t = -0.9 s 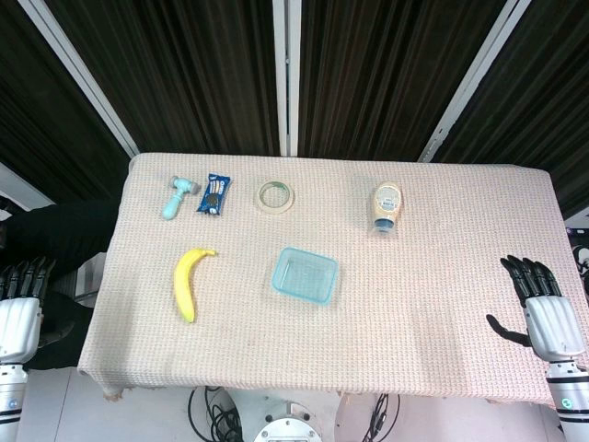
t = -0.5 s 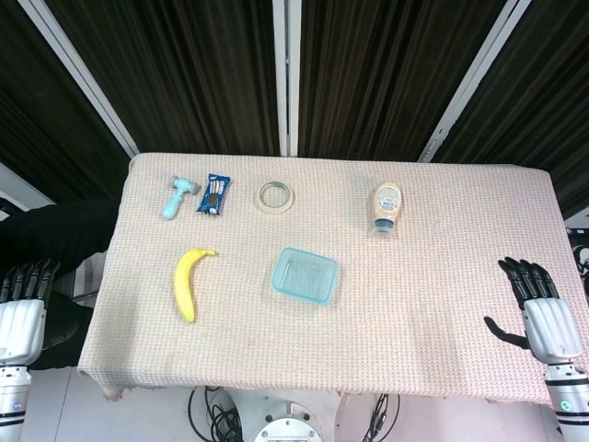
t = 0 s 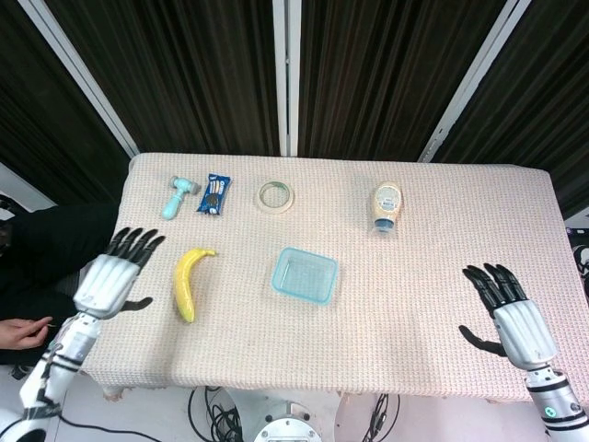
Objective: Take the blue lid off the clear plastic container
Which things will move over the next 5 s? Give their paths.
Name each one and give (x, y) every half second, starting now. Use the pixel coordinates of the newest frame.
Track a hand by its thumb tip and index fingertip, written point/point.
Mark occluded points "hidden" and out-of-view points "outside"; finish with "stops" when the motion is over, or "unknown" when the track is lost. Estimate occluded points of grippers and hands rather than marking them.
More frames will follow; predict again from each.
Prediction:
left robot hand: (152, 299)/(165, 237) (263, 298)/(297, 245) (280, 295)/(311, 245) stops
right robot hand: (459, 326)/(463, 270) (432, 328)/(422, 273) (434, 328)/(427, 273) (436, 329)/(429, 273) (397, 324)/(384, 280) (350, 313)/(334, 280) (334, 307)/(317, 280) (329, 304)/(312, 279) (327, 303)/(310, 278) (324, 302)/(307, 277) (322, 300)/(306, 275)
human hand: (52, 318)/(47, 328) (34, 309)/(40, 313) outside outside (25, 317)/(28, 324) (23, 318)/(26, 325) (39, 311)/(39, 317) (37, 309)/(40, 313) (40, 310)/(44, 313) (45, 312)/(50, 314) (32, 312)/(38, 313)

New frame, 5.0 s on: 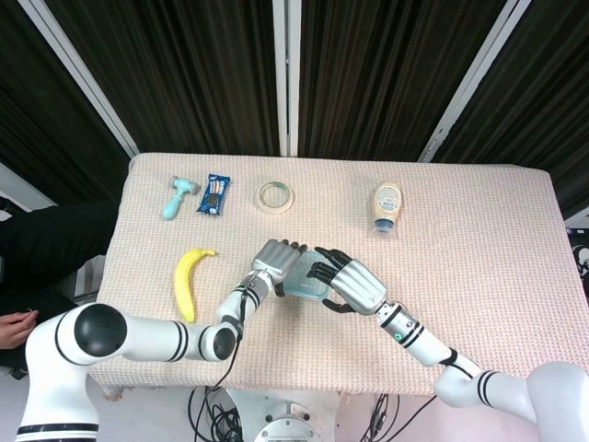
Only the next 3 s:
blue plastic lid: (302, 273) (302, 272) (305, 275) (306, 270) (312, 260) (339, 250) (374, 244)
left robot hand: (283, 296)/(307, 247) (283, 296)/(306, 248) (283, 298)/(309, 250) (276, 288)/(301, 240) (243, 273)/(262, 222) (204, 259)/(214, 204) (175, 251)/(178, 192)
right robot hand: (322, 300)/(306, 275) (321, 297)/(310, 277) (318, 293)/(311, 277) (317, 286)/(313, 274) (325, 273)/(319, 261) (350, 261)/(344, 246) (381, 255)/(375, 238)

